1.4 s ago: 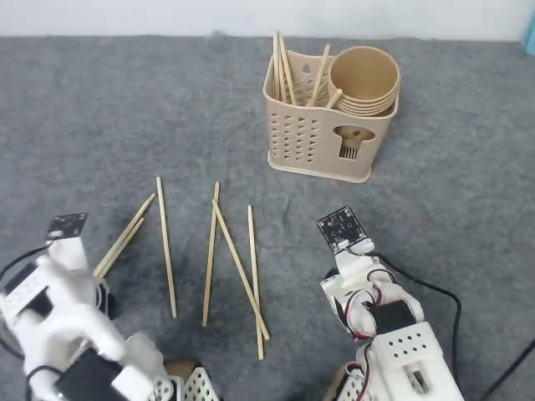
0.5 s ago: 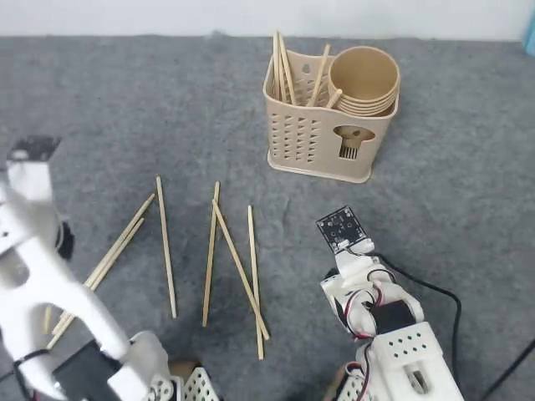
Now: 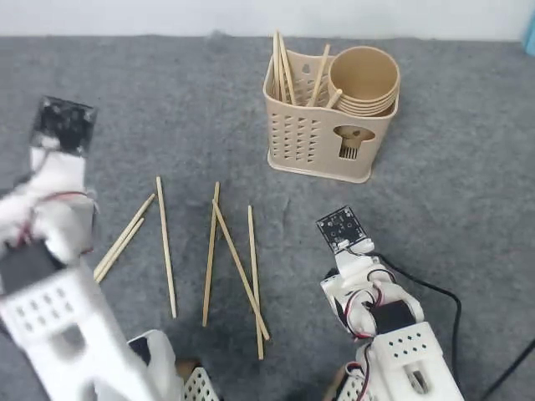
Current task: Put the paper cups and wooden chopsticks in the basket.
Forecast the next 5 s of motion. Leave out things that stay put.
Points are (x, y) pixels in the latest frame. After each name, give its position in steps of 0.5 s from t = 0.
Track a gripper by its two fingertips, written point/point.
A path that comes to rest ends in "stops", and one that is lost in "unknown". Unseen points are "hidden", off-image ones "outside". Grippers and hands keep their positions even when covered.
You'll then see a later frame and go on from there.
wooden chopstick: (241, 269) (241, 269) (241, 269) (241, 269) (239, 270) (255, 235) (265, 126) (316, 50) (310, 57) (316, 92) (315, 96)
left gripper: (60, 214)/(67, 213) (53, 217)/(59, 215) (45, 220)/(52, 217) (39, 223)/(46, 219) (39, 222)/(46, 218) (43, 221)/(50, 216) stops
right gripper: (328, 275)/(335, 270) (294, 265)/(306, 257) (260, 255)/(277, 244) (231, 245)/(251, 233) (217, 239)/(239, 229) (228, 206)/(236, 202) (248, 97)/(259, 95) (304, 0)/(316, 0) (298, 0)/(308, 0) (318, 24)/(339, 19) (357, 94)/(365, 91)

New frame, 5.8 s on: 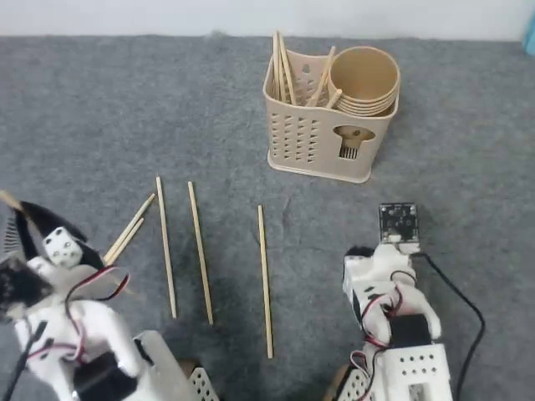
wooden chopstick: (69, 245) (66, 142) (179, 61) (276, 27) (282, 43) (280, 55) (279, 58) stops
wooden chopstick: (99, 269) (99, 269) (99, 269) (99, 269) (99, 269) (99, 269) (99, 269) (100, 267) (101, 265) (103, 265) (90, 239)
wooden chopstick: (94, 285) (94, 285) (94, 285) (94, 285) (94, 285) (94, 285) (94, 285) (94, 285) (94, 285) (104, 289) (106, 290)
left gripper: (14, 208)/(21, 201) (7, 92)/(15, 87) (140, 29)/(148, 28) (259, 0)/(267, 0) (270, 0)/(295, 0) (235, 0)/(270, 0) (87, 70)/(119, 60) (74, 146)/(100, 139) (102, 219)/(123, 220) (111, 233)/(120, 234) (91, 211)/(97, 211)

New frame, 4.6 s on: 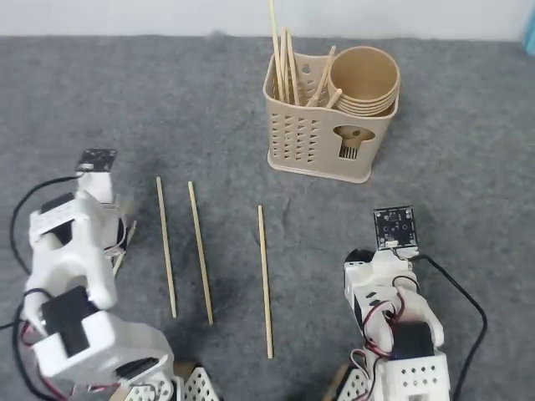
wooden chopstick: (104, 266) (86, 232) (125, 186) (170, 107) (215, 90) (259, 73) (292, 79) (311, 96) stops
left gripper: (112, 232)/(119, 233) (85, 206)/(92, 206) (124, 161)/(131, 160) (163, 91)/(173, 88) (207, 69)/(217, 67) (251, 48)/(261, 47) (283, 43)/(303, 45) (230, 27)/(267, 26) (67, 132)/(79, 129) (81, 158)/(95, 156) (95, 183)/(111, 183)

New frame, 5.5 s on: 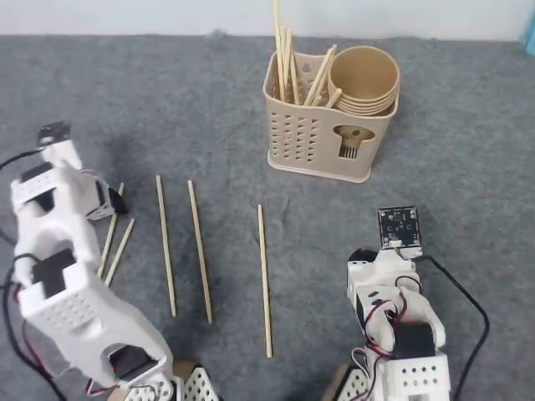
wooden chopstick: (105, 251) (112, 240) (137, 183) (222, 57) (281, 32) (301, 67) (316, 89) stops
wooden chopstick: (105, 290) (114, 290) (120, 291) hidden (120, 291) (120, 291) (120, 291) (120, 291) (120, 291) (120, 291) (118, 285)
left gripper: (109, 209)/(127, 211) (109, 192)/(120, 192) (125, 132)/(132, 130) (202, 30)/(213, 28) (250, 2)/(266, 2) (248, 7)/(276, 6) (217, 23)/(280, 23) (67, 155)/(129, 124) (93, 230)/(133, 210) (106, 249)/(137, 236) (102, 247)/(125, 239)

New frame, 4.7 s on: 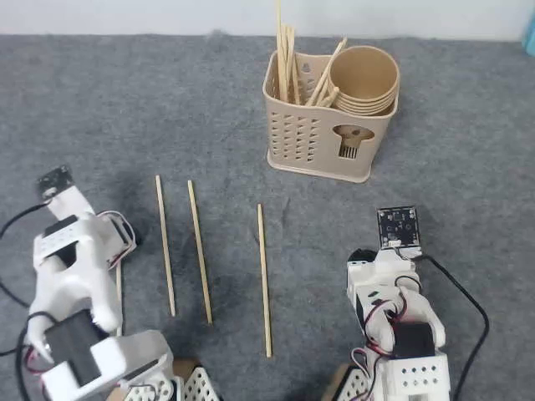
wooden chopstick: (265, 282) (265, 282) (265, 282) (265, 282) (265, 282) (266, 282) (283, 268) (288, 136) (293, 4) (324, 46) (318, 74)
wooden chopstick: (120, 291) (116, 282) (113, 272) (110, 268) stops
left gripper: (110, 251)/(139, 241) (97, 245)/(116, 237) (84, 239)/(92, 234) (77, 236)/(84, 231) (79, 235)/(86, 229) stops
right gripper: (353, 252)/(360, 249) (352, 245)/(361, 242) (351, 238)/(361, 235) (308, 240)/(325, 233) (266, 231)/(289, 222) (256, 222)/(271, 217) (262, 204)/(269, 202) (286, 102)/(295, 101) (309, 0)/(320, 0) (342, 0)/(351, 0) (318, 41)/(339, 40)

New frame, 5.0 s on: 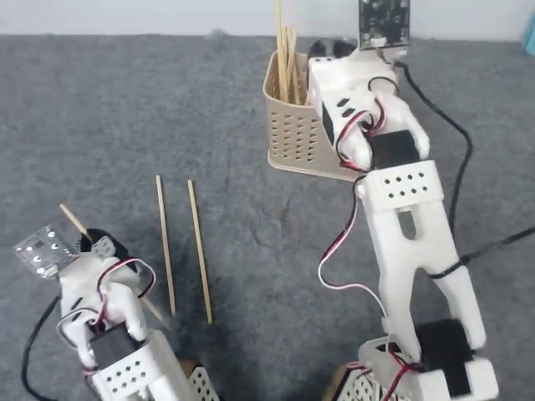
wooden chopstick: (280, 58) (286, 80) stops
wooden chopstick: (318, 74) (311, 95) stops
wooden chopstick: (114, 267) (114, 267) (93, 232) (109, 176) (182, 104) (231, 10) (286, 17) (286, 32) (284, 64) (283, 81) (283, 83)
left gripper: (82, 235)/(89, 229) (82, 235)/(89, 229) (63, 206)/(70, 200) (82, 156)/(91, 151) (163, 91)/(175, 87) (224, 0)/(237, 0) (273, 0)/(281, 0) (279, 0)/(290, 0) (274, 0)/(308, 0) (212, 44)/(255, 39) (113, 117)/(152, 104)
right gripper: (318, 41)/(339, 40) (359, 66)/(413, 64) (327, 207)/(357, 201) (323, 247)/(339, 241) (320, 244)/(333, 239) (320, 244)/(333, 239) (319, 240)/(329, 235) stops

